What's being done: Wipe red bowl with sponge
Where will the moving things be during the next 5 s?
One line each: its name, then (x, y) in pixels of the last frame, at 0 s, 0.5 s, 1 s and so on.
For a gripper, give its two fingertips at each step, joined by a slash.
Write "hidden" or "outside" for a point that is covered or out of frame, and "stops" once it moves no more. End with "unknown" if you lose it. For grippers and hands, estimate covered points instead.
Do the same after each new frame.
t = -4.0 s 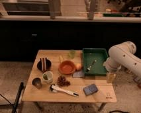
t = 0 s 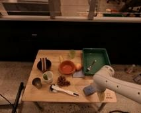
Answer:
blue sponge: (91, 90) (91, 90) (91, 90) (91, 90) (89, 89) (88, 88) (87, 87) (86, 86) (85, 85) (84, 84) (82, 83)
robot's right gripper: (102, 101)/(92, 85) (101, 102)/(92, 87) (101, 101)/(91, 85) (98, 98)/(88, 83) (95, 97)/(86, 83) (96, 96)/(87, 83) (97, 97)/(88, 84) (95, 95)/(90, 87) (93, 90)/(93, 90) (91, 89)/(90, 88) (90, 86)/(89, 86)

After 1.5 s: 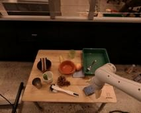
blue sponge: (91, 90) (89, 89) (88, 88) (87, 87) (86, 86) (85, 85) (84, 84) (82, 83) (81, 81) (80, 80) (78, 79)
robot's right gripper: (98, 98)/(88, 83) (95, 97)/(86, 83) (96, 96)/(87, 83) (97, 97)/(88, 84) (95, 95)/(90, 87) (93, 90)/(93, 90) (91, 89)/(90, 88) (90, 86)/(89, 86) (87, 84)/(86, 83) (84, 82)/(83, 81) (82, 79)/(82, 78)

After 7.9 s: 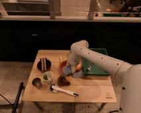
blue sponge: (68, 70) (67, 70) (66, 70) (66, 68) (69, 64) (66, 65) (64, 65) (65, 66) (68, 67) (69, 65) (68, 63)
robot's right gripper: (71, 70)/(70, 70) (70, 70)/(69, 70) (69, 70)/(68, 69) (69, 68)/(69, 68) (72, 65)/(71, 65) (72, 62)/(71, 61) (67, 64)/(66, 63) (67, 66)/(66, 66) (71, 67)/(70, 67) (73, 65)/(72, 64) (71, 63)/(71, 62)

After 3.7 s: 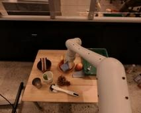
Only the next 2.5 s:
blue sponge: (66, 67) (70, 67) (69, 64) (67, 62) (64, 64) (63, 65)
red bowl: (66, 66) (65, 66) (65, 66) (64, 66) (62, 66) (61, 67)
orange peach: (79, 67) (77, 68) stops
robot's right gripper: (68, 67)/(68, 67) (72, 67)/(72, 66) (73, 63)/(72, 63) (71, 63)/(70, 62) (66, 64)/(66, 64) (65, 65)/(64, 65)

